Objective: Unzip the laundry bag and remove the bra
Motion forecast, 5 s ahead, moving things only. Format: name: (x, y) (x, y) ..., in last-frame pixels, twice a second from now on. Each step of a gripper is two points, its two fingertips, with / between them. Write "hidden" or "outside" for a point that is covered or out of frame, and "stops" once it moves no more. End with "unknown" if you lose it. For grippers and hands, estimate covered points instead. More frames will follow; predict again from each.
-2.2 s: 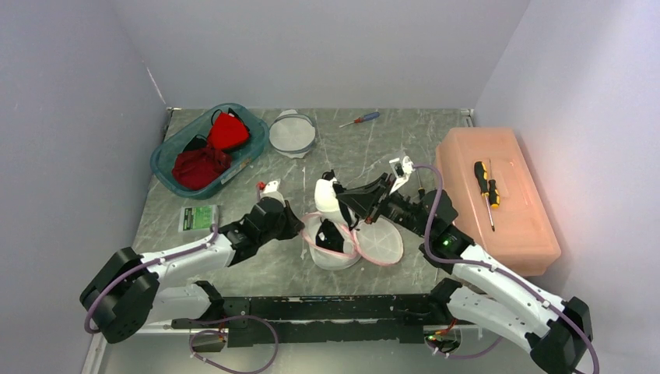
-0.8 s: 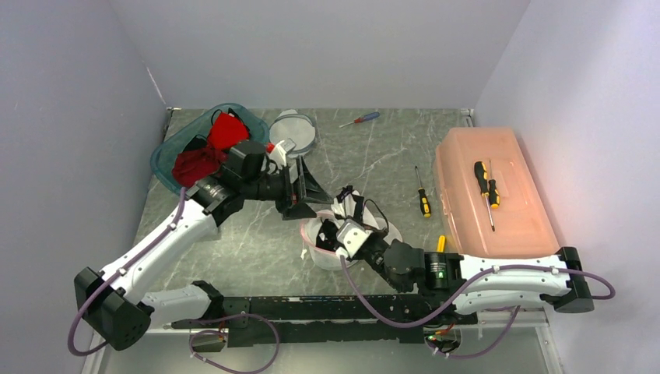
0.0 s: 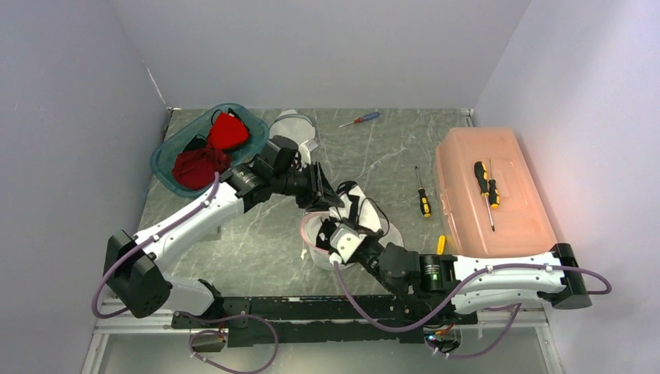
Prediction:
white bra with black straps: (361, 208) (364, 202) (326, 172) (243, 128) (234, 125) (233, 129) (231, 137) stops
robot's left gripper: (339, 208)/(343, 205) (344, 201)/(344, 201) (308, 172)/(308, 172) (227, 129)/(227, 129) (216, 128)/(216, 128) (220, 138)/(220, 138) (211, 149)/(228, 131) (224, 114)/(248, 99) (285, 222)/(308, 218) (299, 240)/(317, 236) (310, 238)/(315, 237)
robot's right gripper: (341, 219)/(341, 218) (324, 243)/(343, 210) (353, 212)/(380, 176) (347, 190)/(377, 181) (343, 223)/(368, 212) (349, 224)/(374, 214) (355, 224)/(381, 214) (354, 218)/(382, 210) (330, 246)/(347, 234) (329, 274)/(342, 261) (329, 252)/(349, 240)

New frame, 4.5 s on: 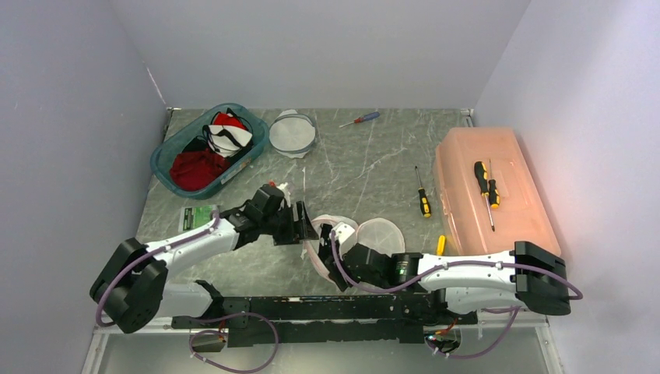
black bra: (332, 246) (331, 244) (326, 245) (322, 245) hidden hidden (334, 240) (335, 239) (331, 233) (332, 215) (333, 220)
robot's left gripper: (300, 241)/(318, 237) (310, 238)/(315, 237) (304, 247)/(304, 247) (301, 252)/(301, 252) (303, 250)/(303, 250) (304, 251)/(304, 251) (309, 245)/(309, 245) (301, 251)/(301, 251) (286, 233)/(311, 230) (286, 208)/(309, 199) (321, 206)/(344, 194)
robot's right gripper: (329, 274)/(342, 261) (328, 250)/(349, 238) (319, 239)/(337, 232) (308, 247)/(328, 238) (303, 254)/(326, 240) (322, 245)/(326, 244) (336, 237)/(336, 236) (337, 235)/(337, 235) (333, 228)/(334, 228) (343, 214)/(344, 213) (338, 221)/(339, 221)

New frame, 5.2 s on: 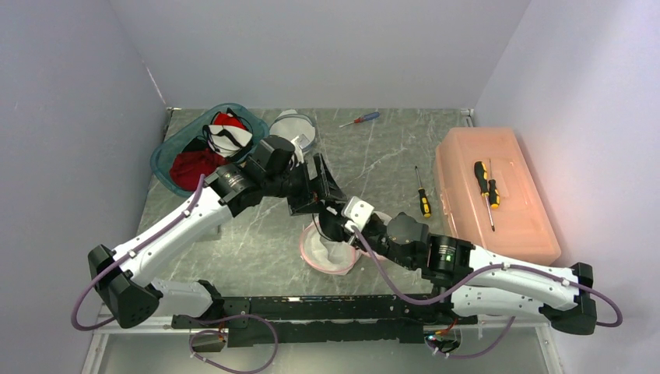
black bra: (333, 221) (334, 216) (335, 212) (342, 205) (298, 163) (242, 111) (208, 103) (212, 123) (212, 149) (210, 155) (208, 157)
robot's left gripper: (322, 210)/(346, 198) (310, 214)/(333, 201) (321, 217)/(343, 204) (334, 208)/(334, 208) (286, 167)/(286, 167) (224, 79)/(225, 79) (192, 97)/(192, 97) (200, 123)/(200, 123) (197, 156)/(200, 153) (184, 158)/(200, 143) (204, 163)/(206, 161)
robot's right gripper: (338, 219)/(338, 219) (339, 215)/(339, 214) (335, 215)/(335, 215) (328, 225)/(333, 216) (331, 220)/(356, 186) (327, 238)/(349, 210) (330, 252)/(351, 225) (329, 253)/(349, 227) stops

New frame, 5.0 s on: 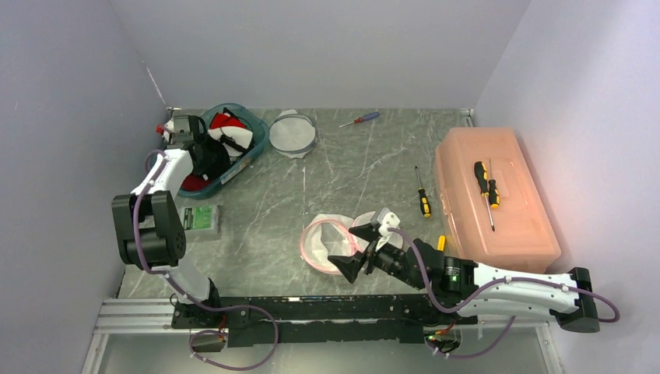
white mesh laundry bag with pink trim: (349, 242) (349, 242) (349, 242) (349, 242) (349, 242) (345, 241) (340, 240) (338, 237) (336, 203) (341, 206) (348, 194)
robot's left gripper: (205, 166)/(207, 164) (235, 156)/(256, 143) (282, 239)/(304, 231) (290, 253)/(308, 246) (302, 246)/(304, 245) (298, 245)/(298, 245) (292, 244)/(292, 244) (289, 242)/(289, 242) (290, 193)/(290, 193) (296, 210)/(296, 210) (305, 190)/(305, 190)
robot's right gripper: (328, 255)/(348, 229) (345, 232)/(372, 220) (364, 225)/(389, 228) (370, 230)/(395, 236) (382, 227)/(407, 237) (393, 229)/(411, 241) (388, 232)/(398, 238) (393, 237)/(393, 237) (402, 176)/(402, 176) (394, 187)/(394, 187) (399, 167)/(399, 167)

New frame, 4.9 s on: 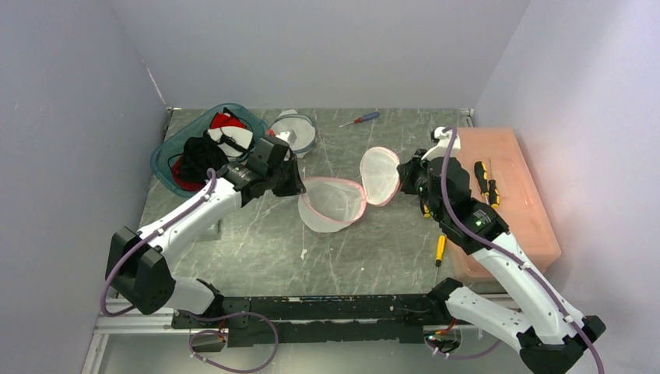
white mesh laundry bag with pink trim: (349, 193) (342, 203) (339, 202) (343, 185) (341, 192) (338, 200) (336, 203) (336, 203) (334, 203) stops
robot's left gripper: (305, 190)/(305, 190) (304, 204)/(304, 204) (299, 199)/(299, 199) (306, 188)/(306, 188) (307, 201)/(309, 201) (296, 193)/(317, 186) (324, 185)/(341, 167) (338, 184)/(352, 168) (344, 177)/(344, 177) (328, 188)/(328, 188) (332, 189)/(332, 189)
robot's right gripper: (399, 166)/(400, 166) (386, 184)/(386, 184) (380, 180)/(380, 180) (385, 145)/(385, 145) (376, 167)/(376, 167) (357, 173)/(357, 173) (355, 178)/(355, 178) (350, 178)/(350, 178) (331, 192)/(353, 181) (352, 194)/(373, 190) (360, 216)/(376, 219)

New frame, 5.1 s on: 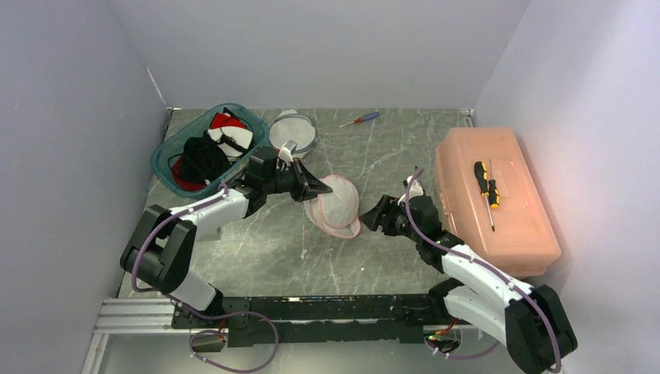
robot's left gripper: (332, 191)/(332, 191) (327, 199)/(327, 199) (316, 199)/(323, 195) (299, 191)/(313, 187) (295, 202)/(313, 198) (300, 207)/(315, 203) (286, 206)/(301, 202) (323, 197)/(323, 197) (314, 204)/(314, 204) (311, 205)/(311, 205) (309, 201)/(309, 201)
robot's right gripper: (361, 216)/(376, 219) (361, 211)/(376, 213) (360, 210)/(376, 212) (358, 213)/(373, 216) (347, 210)/(363, 214) (333, 197)/(345, 200) (331, 195)/(348, 196) (336, 189)/(340, 189) (330, 204)/(331, 204) (330, 205)/(332, 206) (331, 196)/(337, 197)

